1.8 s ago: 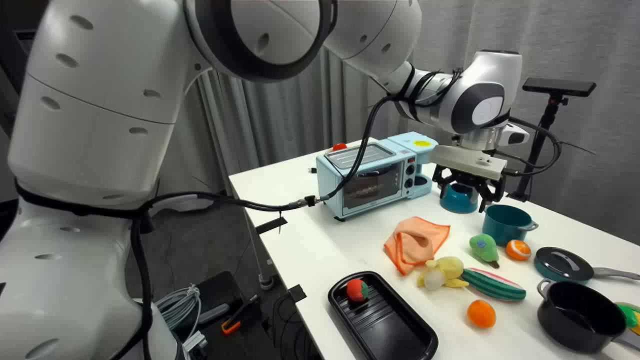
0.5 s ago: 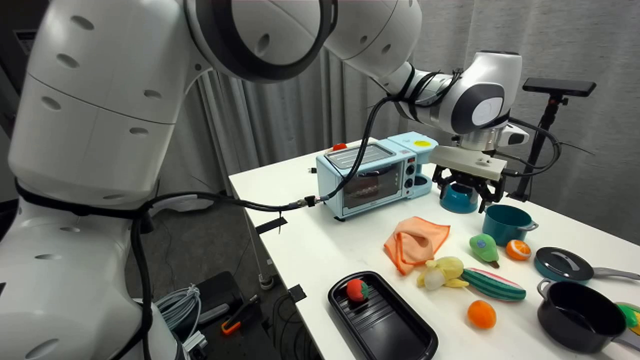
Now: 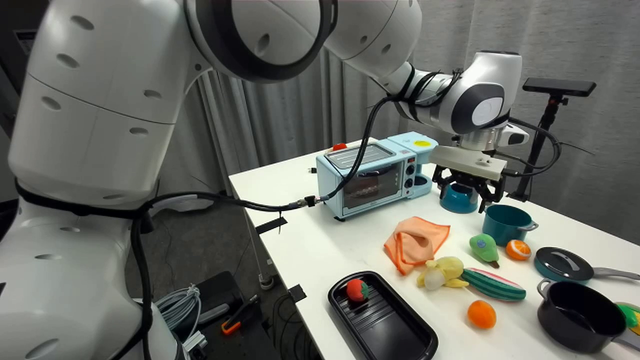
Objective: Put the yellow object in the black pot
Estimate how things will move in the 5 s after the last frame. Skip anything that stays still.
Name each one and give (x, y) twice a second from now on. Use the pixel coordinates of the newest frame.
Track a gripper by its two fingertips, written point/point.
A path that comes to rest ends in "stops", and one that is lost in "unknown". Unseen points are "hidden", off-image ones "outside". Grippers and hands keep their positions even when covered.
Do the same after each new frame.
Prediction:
yellow plush banana: (442, 273) (442, 273) (442, 273) (442, 273) (442, 273) (439, 273) (439, 272) (440, 270) (446, 263) (458, 247) (477, 223)
gripper: (481, 212)/(445, 199) (481, 212)/(445, 199) (478, 230)/(442, 217) (470, 262)/(435, 245) (462, 284)/(429, 266) (452, 287)/(423, 271) (447, 283)/(435, 277) (445, 281)/(440, 278) (451, 274)/(446, 272) (461, 259)/(456, 256) (482, 233)/(476, 231)

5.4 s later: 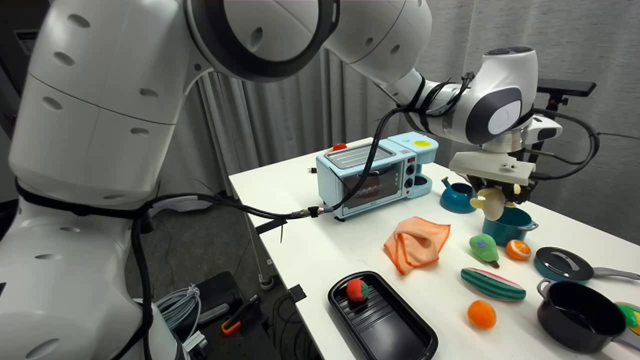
yellow plush banana: (494, 201) (539, 203) (584, 205) (613, 238) (610, 272) (598, 293) (588, 300) (586, 302) (589, 308) stops
gripper: (502, 210)/(495, 209) (539, 197)/(531, 196) (594, 209)/(584, 207) (636, 253)/(624, 249) (625, 290)/(613, 285) (614, 308)/(603, 304) (597, 313)/(587, 308) (605, 314)/(583, 304) (630, 312)/(573, 289) outside/(585, 272) outside/(601, 247)

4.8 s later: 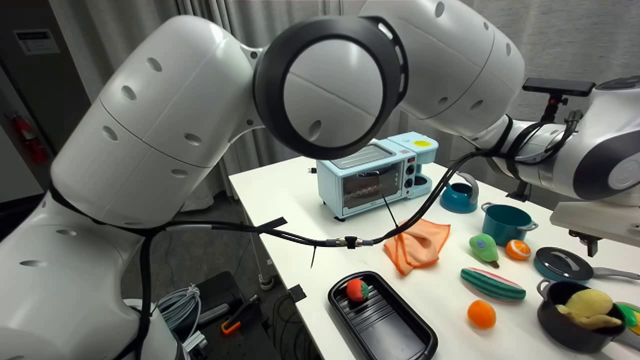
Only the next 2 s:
gripper: outside/(596, 257) outside/(602, 234) outside/(584, 220) (620, 231)/(556, 215) (618, 230)/(554, 215)

